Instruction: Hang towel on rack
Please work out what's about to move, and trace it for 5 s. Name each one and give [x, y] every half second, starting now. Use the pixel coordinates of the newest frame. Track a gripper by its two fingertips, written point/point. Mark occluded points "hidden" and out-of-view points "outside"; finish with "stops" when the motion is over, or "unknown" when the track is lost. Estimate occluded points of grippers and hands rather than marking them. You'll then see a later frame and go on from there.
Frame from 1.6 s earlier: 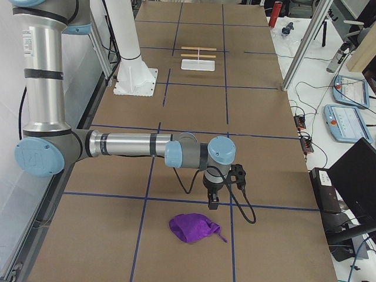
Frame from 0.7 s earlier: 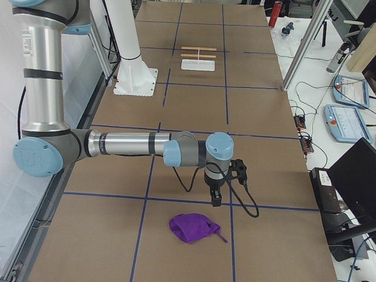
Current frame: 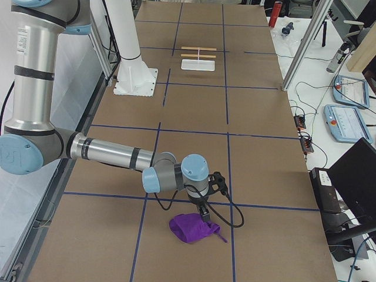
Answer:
purple towel: [194, 227] [194, 228] [194, 228] [207, 210] [224, 185] [225, 154] [227, 122] [226, 95] [219, 83] [212, 71] [208, 64]
robot's left gripper: outside outside outside outside outside outside [229, 10]/[227, 11] [222, 30]/[225, 31] [216, 45]/[223, 45] [212, 53]/[222, 53] [208, 56]/[218, 57]
robot's right gripper: [197, 197]/[205, 216] [188, 214]/[197, 230] [189, 220]/[194, 230] [197, 217]/[197, 218] [223, 178]/[223, 178] [236, 136]/[236, 136] [231, 105]/[231, 105] [224, 86]/[224, 86] [211, 70]/[212, 70] [205, 58]/[205, 58] [204, 55]/[204, 56]

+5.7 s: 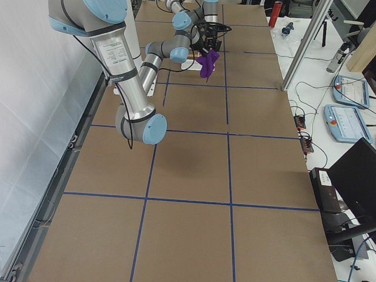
purple towel: [208, 63] [209, 65] [210, 67] [206, 65] [204, 61] [206, 57] stops
robot's left gripper: [209, 59]/[213, 59] [211, 58]/[211, 58] [210, 56]/[211, 56] [207, 51]/[207, 51] [207, 45]/[207, 45] [208, 42]/[208, 42] [209, 41]/[209, 41] [208, 34]/[210, 38] [214, 16]/[212, 22] outside/[213, 2] outside
robot's right gripper: [204, 55]/[204, 55] [204, 55]/[204, 55] [199, 64]/[204, 68] [200, 80]/[209, 89] [213, 104]/[223, 112] [220, 127]/[233, 137] [222, 134]/[235, 145] [222, 145]/[233, 159] [210, 171]/[218, 189] [202, 183]/[205, 204] [202, 183]/[205, 204]

